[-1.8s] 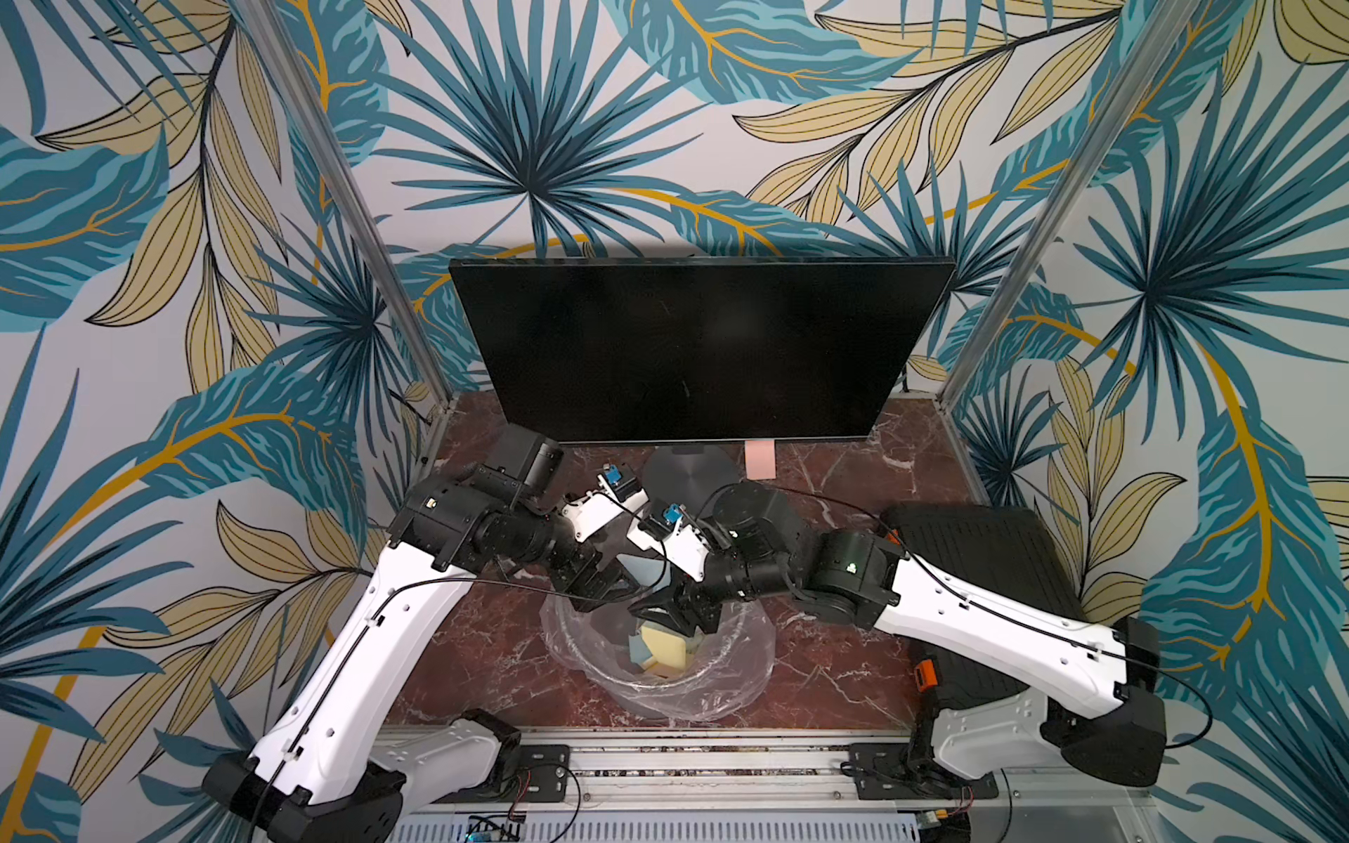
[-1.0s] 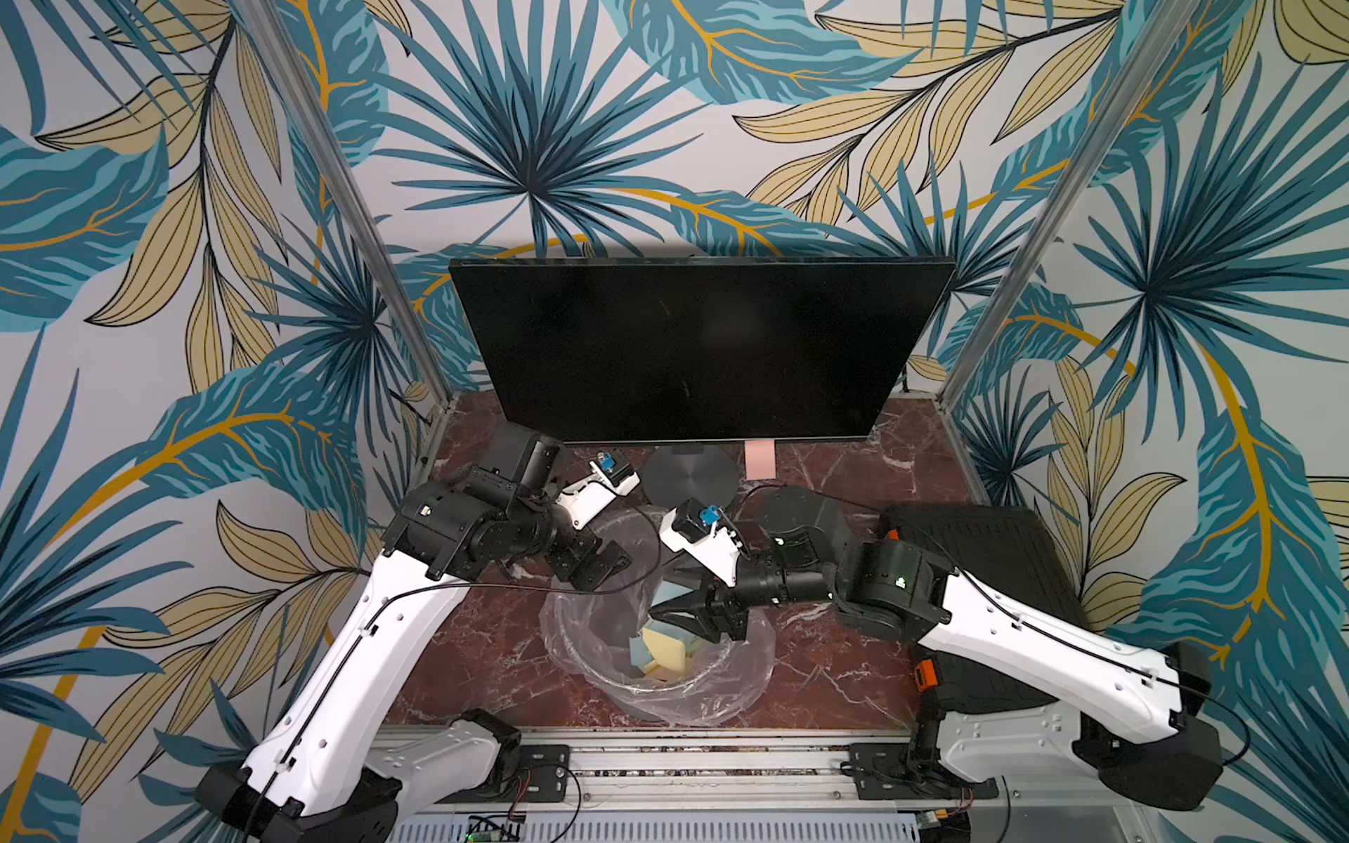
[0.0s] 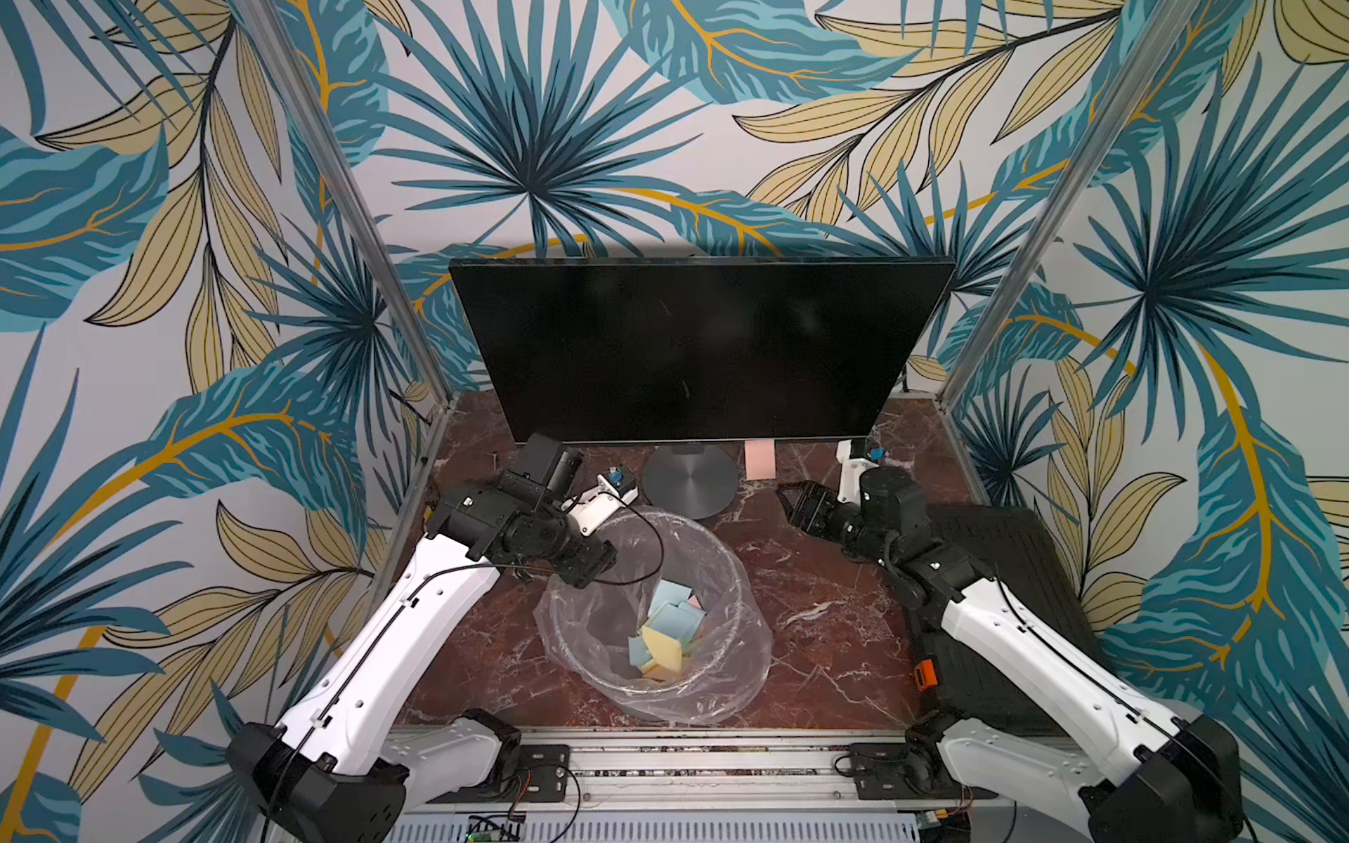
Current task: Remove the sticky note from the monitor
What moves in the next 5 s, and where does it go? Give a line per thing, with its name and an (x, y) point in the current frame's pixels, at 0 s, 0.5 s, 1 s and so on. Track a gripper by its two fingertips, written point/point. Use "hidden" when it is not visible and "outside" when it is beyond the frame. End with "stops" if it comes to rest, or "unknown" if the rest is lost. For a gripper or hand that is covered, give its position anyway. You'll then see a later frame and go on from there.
pink sticky note: (759, 457) (759, 457) (759, 457) (759, 457) (760, 457) (769, 453) (777, 449) (754, 467) (692, 534) (649, 599) (633, 611)
robot's right gripper: (778, 486)/(805, 495) (773, 468)/(794, 481) (767, 469)/(788, 481) (758, 466)/(776, 474) (760, 467)/(768, 470) (767, 469)/(767, 469) (776, 457)/(776, 457) (772, 466)/(772, 466) (695, 555)/(695, 555) (650, 607)/(650, 607) (630, 635)/(638, 606)

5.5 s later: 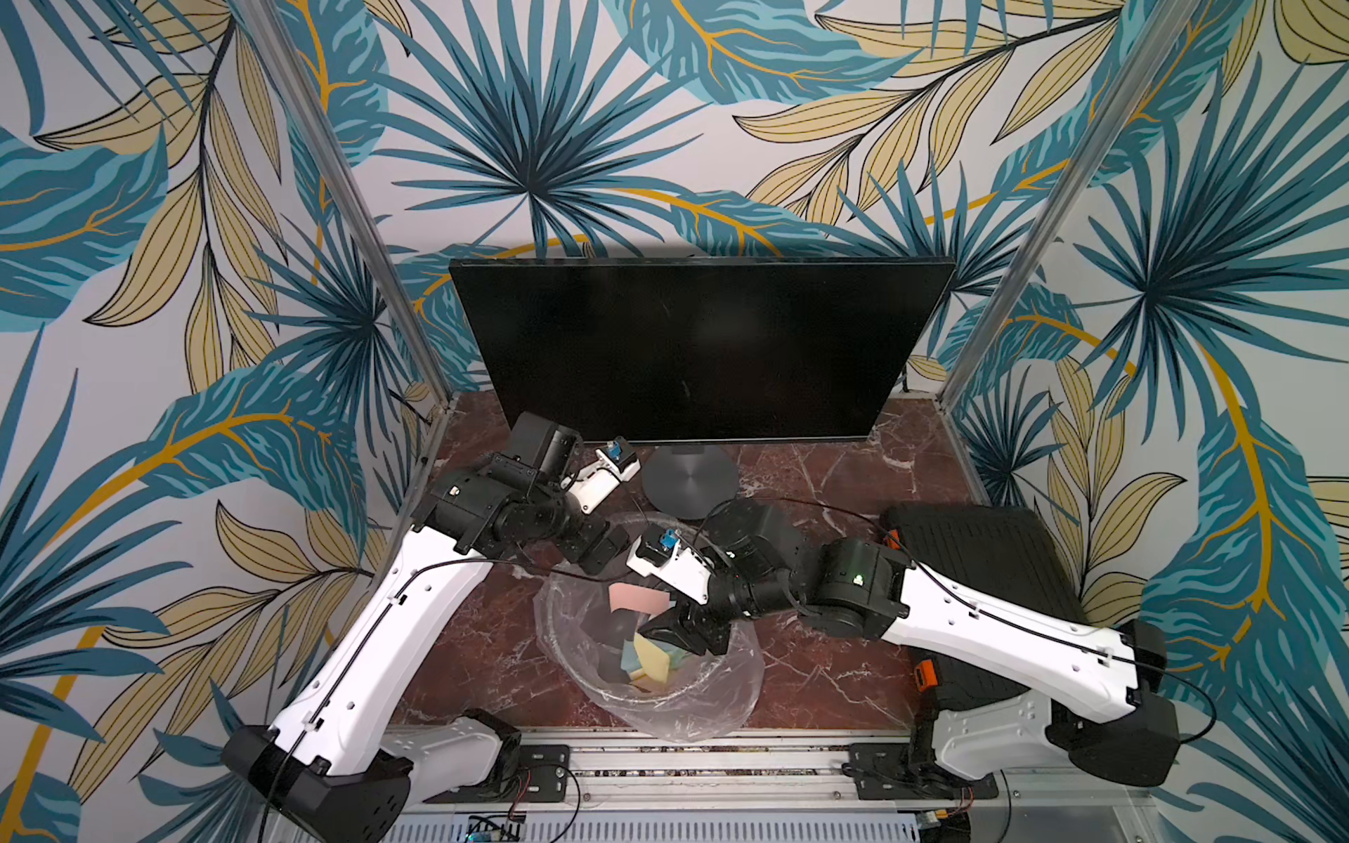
pink sticky note: (639, 601) (643, 599) (643, 590) (653, 604) (671, 623) stops
robot's left gripper: (585, 500)/(627, 545) (573, 483)/(616, 538) (591, 539)/(619, 601) (591, 520)/(623, 577) (586, 511)/(622, 566) (558, 475)/(605, 522) (506, 449)/(566, 474) (437, 492)/(500, 491) (452, 518)/(509, 519) (502, 503)/(552, 512) (520, 499)/(569, 508)
robot's right gripper: (634, 629)/(644, 595) (637, 627)/(649, 593) (637, 620)/(648, 585) (631, 625)/(640, 589) (641, 611)/(652, 575) (687, 537)/(709, 509) (763, 468)/(795, 459) (832, 482)/(872, 490) (836, 502)/(878, 508) (835, 509)/(888, 515) (834, 520)/(889, 522)

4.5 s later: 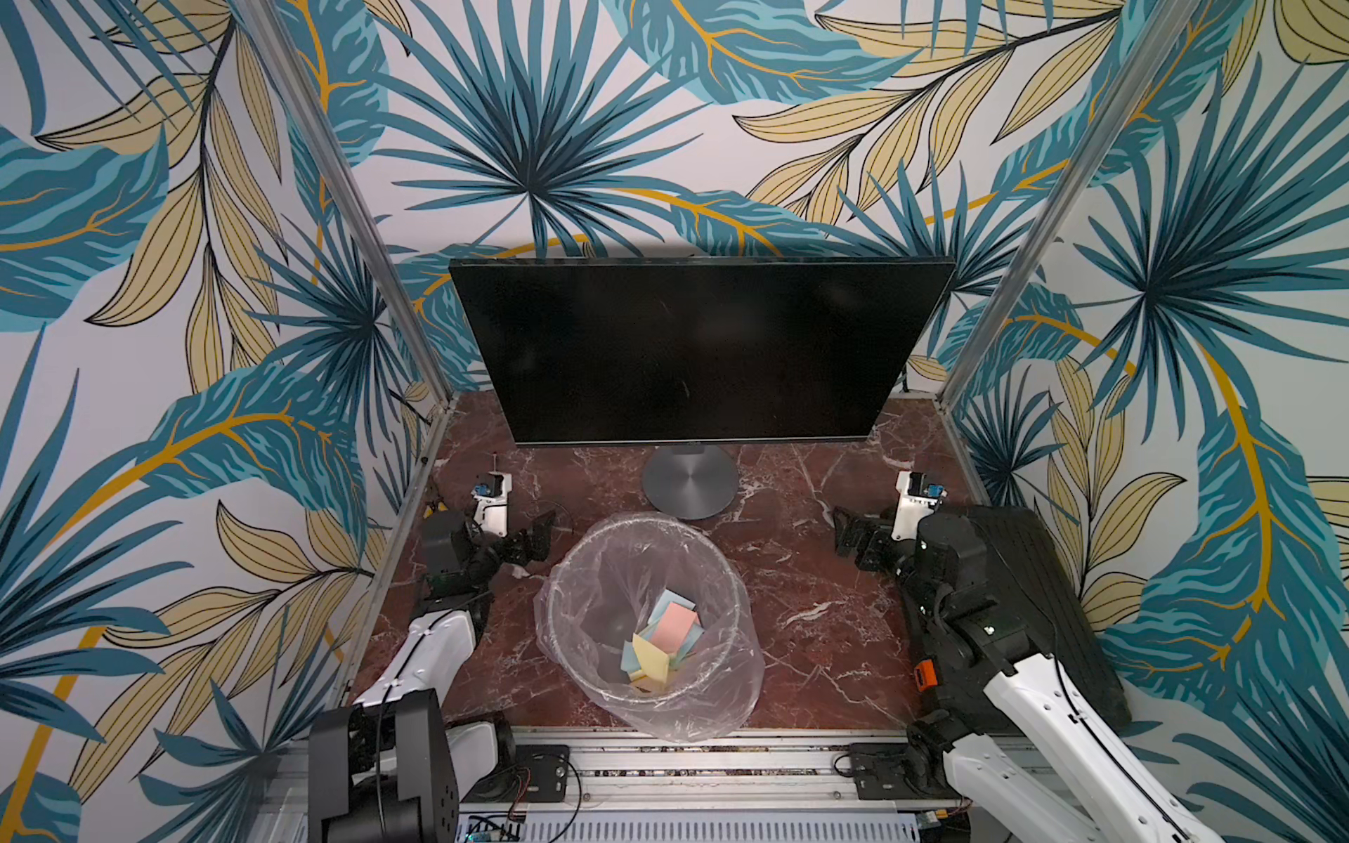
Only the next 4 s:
robot's right gripper: (835, 509)/(888, 515) (834, 520)/(889, 522) (831, 516)/(886, 515) (850, 516)/(905, 517) (858, 491)/(910, 492) (860, 496)/(912, 498) (849, 500)/(899, 501) stops

